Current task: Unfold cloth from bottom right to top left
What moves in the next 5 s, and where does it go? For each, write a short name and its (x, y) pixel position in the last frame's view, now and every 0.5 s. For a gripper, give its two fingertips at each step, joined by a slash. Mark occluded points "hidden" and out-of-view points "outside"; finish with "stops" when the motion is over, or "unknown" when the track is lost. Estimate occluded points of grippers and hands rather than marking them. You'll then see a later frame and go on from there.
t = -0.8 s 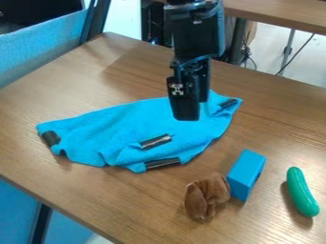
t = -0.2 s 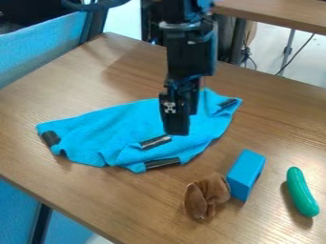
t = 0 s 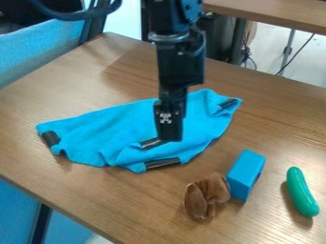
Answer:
blue cloth with black tape: (143, 131) (143, 131) (143, 131) (143, 131) (143, 131) (143, 131) (143, 131) (142, 131) (143, 128) (145, 122) (143, 117)
black robot gripper: (170, 140)/(175, 118) (170, 131)/(161, 110) (168, 128)/(152, 107) (173, 147)/(159, 124) (173, 153)/(161, 130) (170, 149)/(164, 137) (168, 145)/(166, 141) (166, 140)/(164, 136) (161, 114)/(159, 111) (158, 80)/(155, 77) (148, 67)/(146, 64)

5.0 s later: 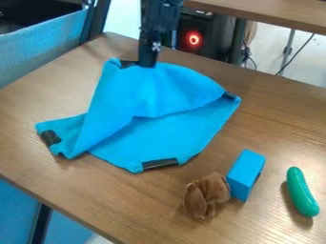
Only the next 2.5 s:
blue cloth with black tape: (143, 117) (141, 114) (139, 111) (137, 108) (134, 103) (133, 102)
black robot gripper: (148, 67)/(146, 64) (140, 62)/(139, 59) (132, 57)/(132, 54) (125, 52)/(125, 49) (121, 41)/(122, 39) (121, 40)/(122, 37)

